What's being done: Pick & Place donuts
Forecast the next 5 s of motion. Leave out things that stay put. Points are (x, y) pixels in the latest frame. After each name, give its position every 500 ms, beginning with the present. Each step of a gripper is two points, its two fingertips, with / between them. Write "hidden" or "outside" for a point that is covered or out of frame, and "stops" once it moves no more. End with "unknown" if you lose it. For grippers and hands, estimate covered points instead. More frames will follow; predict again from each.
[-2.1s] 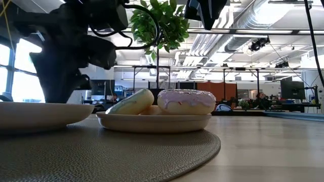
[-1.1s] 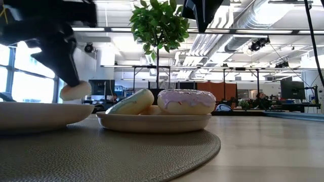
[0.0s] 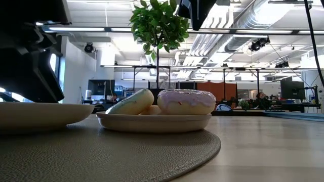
small yellow donut: hidden hidden hidden (54, 104) (66, 104) (80, 105) hidden hidden hidden hidden (93, 80)
large beige plate: (35, 117) (35, 117) (35, 117) (38, 116) (41, 116) (44, 116) stops
robot's left gripper: (62, 99)/(57, 107) (46, 105)/(40, 110) (45, 107)/(42, 109) (49, 114)/(47, 116) (66, 116)/(64, 119) (79, 114)/(79, 114) (56, 75)/(56, 75) (76, 97)/(72, 102) (78, 106)/(75, 112) (75, 115)/(73, 120) (93, 81)/(93, 81)
robot's right gripper: (201, 21)/(196, 29) (200, 21)/(195, 29) (199, 21)/(193, 29) (199, 20)/(193, 29) (196, 20)/(191, 28) (197, 20)/(191, 28) (193, 17)/(187, 26) (187, 14)/(182, 23) (218, 13)/(209, 23) (293, 48)/(275, 55) (244, 11)/(234, 21)

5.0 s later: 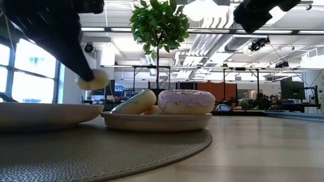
small yellow donut: (93, 80) hidden hidden hidden hidden hidden hidden (143, 30) (142, 33) stops
robot's left gripper: (93, 81)/(93, 81) (87, 1)/(87, 1) outside outside outside outside outside (122, 22)/(119, 22) (133, 25)/(130, 35) (135, 29)/(132, 41) (135, 21)/(132, 33)
robot's right gripper: (244, 11)/(234, 21) outside outside outside outside outside outside (142, 37)/(142, 38) (149, 35)/(149, 37) (146, 27)/(146, 29) (147, 34)/(147, 36)

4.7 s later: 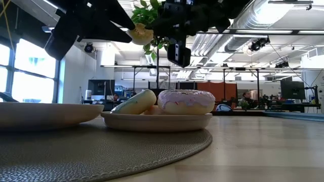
small yellow donut: (140, 34) (140, 35) (143, 37) (142, 37) (142, 37) (135, 35) (96, 58) (53, 95) hidden hidden hidden
robot's left gripper: (135, 28)/(132, 40) (137, 25)/(134, 38) (144, 34)/(141, 44) (144, 37)/(143, 38) (144, 37)/(144, 37) (143, 38)/(143, 38) (90, 62)/(90, 62) (65, 98)/(63, 99) (85, 100)/(80, 104) (110, 79)/(108, 81) (127, 66)/(129, 66)
robot's right gripper: (145, 28)/(145, 30) (145, 30)/(145, 32) (147, 27)/(147, 29) (145, 24)/(145, 27) (145, 25)/(145, 27) (145, 26)/(146, 37) (152, 36)/(153, 50) (152, 35)/(153, 50) (159, 23)/(158, 40) (301, 31)/(284, 47) outside

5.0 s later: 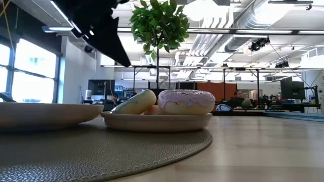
small green-iced donut: hidden hidden hidden hidden hidden (321, 66) (149, 33) (80, 82) (87, 93) (89, 99) (85, 100)
robot's left gripper: (127, 66)/(129, 66) (136, 51)/(139, 52) (137, 49)/(140, 50) (134, 41)/(137, 41) (134, 41)/(136, 41) (116, 13)/(117, 11) outside (40, 28)/(40, 28) (55, 47)/(55, 47) (83, 81)/(83, 81) (82, 82)/(82, 82)
robot's right gripper: outside outside outside outside outside outside (151, 33)/(151, 34) (82, 81)/(83, 82) (87, 98)/(88, 98) (92, 103)/(93, 104) (81, 95)/(84, 97)

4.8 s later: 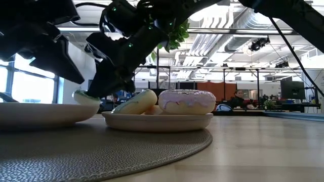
small green-iced donut: (87, 99) (82, 103) (79, 106) stops
robot's left gripper: (83, 81)/(83, 81) (80, 93)/(80, 93) (80, 60)/(80, 60) (63, 27)/(63, 27) (65, 36)/(65, 36) (76, 42)/(76, 42) (84, 52)/(84, 52) stops
robot's right gripper: (86, 99)/(88, 100) (81, 95)/(86, 98) (124, 50)/(125, 54) (183, 27)/(182, 28) (228, 34)/(227, 34) (255, 21)/(255, 21) (257, 24)/(257, 24) (257, 39)/(257, 39) (245, 54)/(245, 54) (244, 66)/(244, 67) (244, 67)/(244, 67)

